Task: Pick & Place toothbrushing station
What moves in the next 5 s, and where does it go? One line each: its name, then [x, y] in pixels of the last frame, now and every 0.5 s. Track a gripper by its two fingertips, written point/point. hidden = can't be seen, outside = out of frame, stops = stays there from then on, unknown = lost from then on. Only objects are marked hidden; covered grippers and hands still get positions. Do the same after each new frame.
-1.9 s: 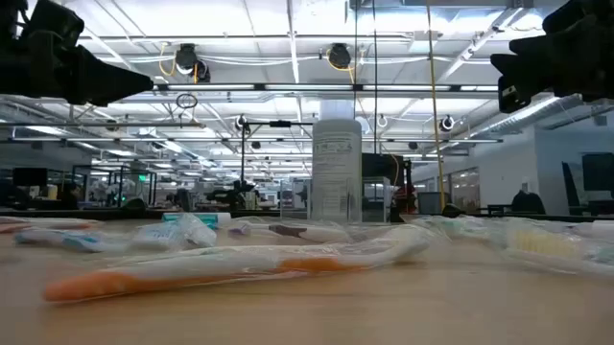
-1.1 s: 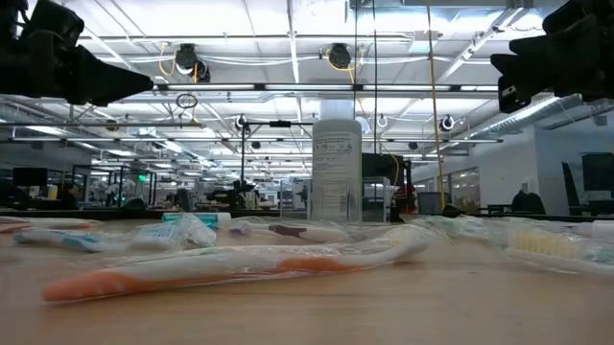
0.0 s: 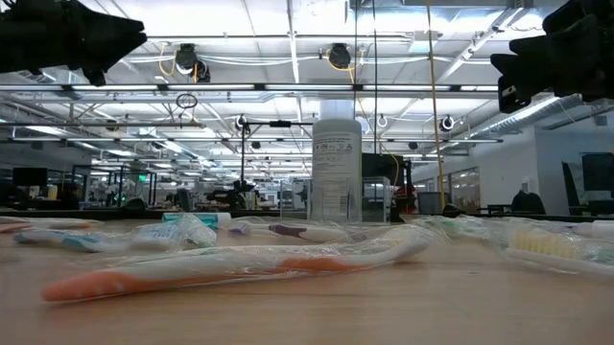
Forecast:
wrapped red and white toothbrush: [40, 224] [40, 224] [40, 224] [40, 224] [40, 224] [40, 224] [40, 224] [45, 225] [66, 226] [87, 228] [116, 213]
wrapped blue and white toothbrush: [73, 241] [73, 241] [73, 241] [73, 241] [73, 241] [73, 241] [73, 241] [78, 241] [101, 241] [124, 241] [117, 241]
robot's left gripper: [148, 35]/[144, 24] [131, 2]/outside outside [168, 36]/[166, 25] [164, 127]/[164, 125] [48, 170]/[31, 171] outside outside [107, 195]/[84, 198] [114, 210]/[84, 212] [104, 229]/[73, 231]

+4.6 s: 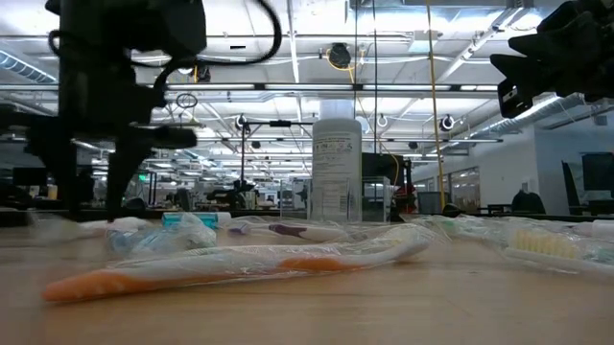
wrapped red and white toothbrush: [91, 228] [122, 209] [153, 190] [203, 164] [281, 129] [305, 153] [301, 179] stops
wrapped blue and white toothbrush: [129, 241] [114, 241] [99, 241] [90, 241] stops
robot's left gripper: [99, 221]/[66, 223] [99, 230]/[73, 231] [143, 207]/[143, 207] [252, 121]/[252, 121] [313, 63]/[313, 63] [319, 127]/[319, 127] [287, 140]/[291, 141] [255, 131]/[263, 135] [230, 110]/[234, 107] [234, 166]/[239, 163] [216, 217]/[220, 219]
robot's right gripper: [512, 64]/[497, 76] [512, 65]/[497, 78] [512, 64]/[497, 77] [512, 63]/[497, 76] [512, 63]/[497, 76] [512, 64]/[497, 76] [512, 65]/[497, 77] [497, 60]/[485, 70] [477, 15]/[473, 24] [428, 105]/[425, 111] [426, 143]/[425, 148]

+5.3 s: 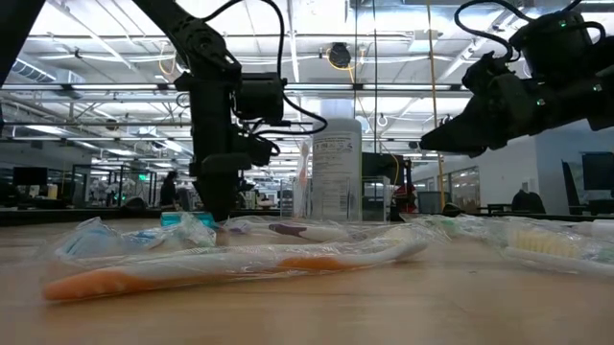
wrapped red and white toothbrush: [301, 180] [301, 180] [301, 180] [301, 180] [301, 180] [301, 180] [301, 180] [301, 180] [290, 180] stops
teal tube with white cap: [194, 220] [247, 187] [352, 108] [339, 181] [338, 194] [338, 194] [338, 194] [332, 165] [324, 166] [322, 168] [322, 152]
clear plastic organizer: [335, 200] [335, 200] [335, 200] [335, 200] [335, 200] [335, 200] [335, 200] [335, 200] [322, 201] stops
robot's left gripper: [215, 228]/[218, 231] [278, 180]/[282, 178] [353, 100]/[360, 96] [346, 166]/[354, 164] [340, 177]/[353, 175] [340, 172]/[354, 171] [342, 174]/[349, 174] [333, 144]/[341, 142] [325, 149]/[333, 148] [327, 146]/[335, 145] [322, 129]/[330, 128]

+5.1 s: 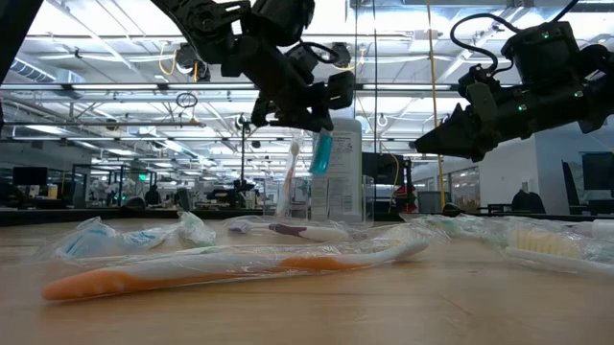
teal tube with white cap: [322, 148] [317, 73] [320, 33] [320, 144] [317, 177] [313, 186] [312, 189] [315, 193] stops
robot's left gripper: [322, 126]/[330, 125] [336, 54]/[343, 50] [317, 25]/[321, 18] [318, 135]/[324, 132] [316, 154]/[323, 152] [312, 162]/[320, 161] [312, 165]/[319, 164] [317, 167]/[323, 166] [311, 167]/[325, 164] [300, 95]/[316, 92] [255, 110]/[263, 109]
robot's right gripper: [417, 140]/[419, 145] [415, 131]/[417, 136] [412, 116]/[413, 121] [412, 114]/[413, 119] [412, 114]/[413, 119] [412, 114]/[413, 119] [412, 114]/[413, 119] [412, 114]/[413, 119] [411, 112]/[413, 117] [411, 111]/[413, 116] [421, 150]/[423, 153]

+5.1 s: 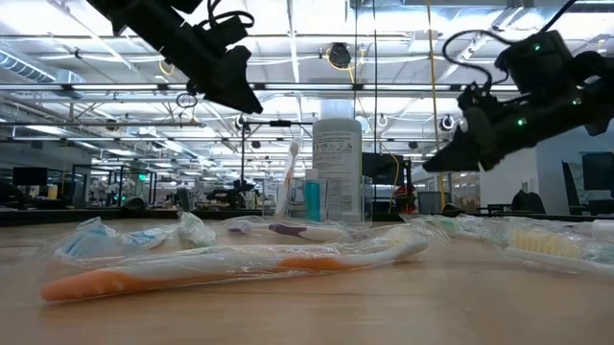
wrapped green and white toothbrush: [459, 228] [459, 228] [459, 228] [459, 228] [444, 221] [407, 202] [348, 100] [342, 95] [348, 128] [350, 153] [346, 163]
robot's left gripper: [255, 111]/[263, 110] [257, 107]/[263, 109] [264, 93]/[271, 95] [261, 97]/[268, 100] [264, 97]/[270, 99] [269, 97]/[276, 96] [269, 98]/[275, 98] [270, 97]/[276, 96] [270, 97]/[276, 96] [270, 97]/[277, 96] [241, 141]/[248, 136]
robot's right gripper: [427, 165]/[430, 168] [439, 173]/[433, 171] [424, 134]/[414, 132] [472, 210]/[455, 206] [467, 232]/[449, 226] [435, 225]/[433, 224] [339, 53]/[339, 53] [353, 105]/[353, 105] [349, 104]/[349, 104] [356, 127]/[357, 128] [354, 128]/[360, 130]

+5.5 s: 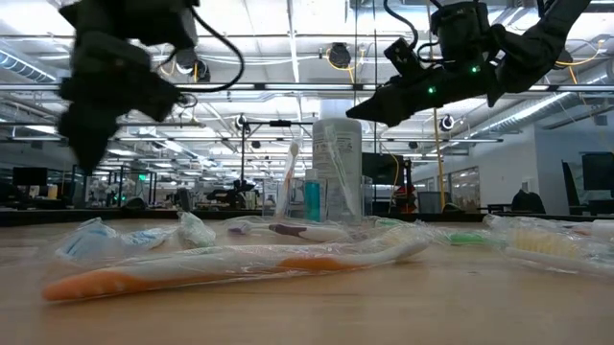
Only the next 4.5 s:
wrapped grey and white toothbrush: hidden hidden hidden [79, 164] [277, 50] [289, 110] [289, 159] [277, 176] stops
robot's left gripper: [80, 174]/[87, 163] outside outside [123, 150]/[118, 151] [293, 20]/[294, 19] [312, 84]/[313, 83] [304, 135]/[308, 134] [273, 138]/[285, 143] [263, 138]/[281, 146] [241, 120]/[236, 107]

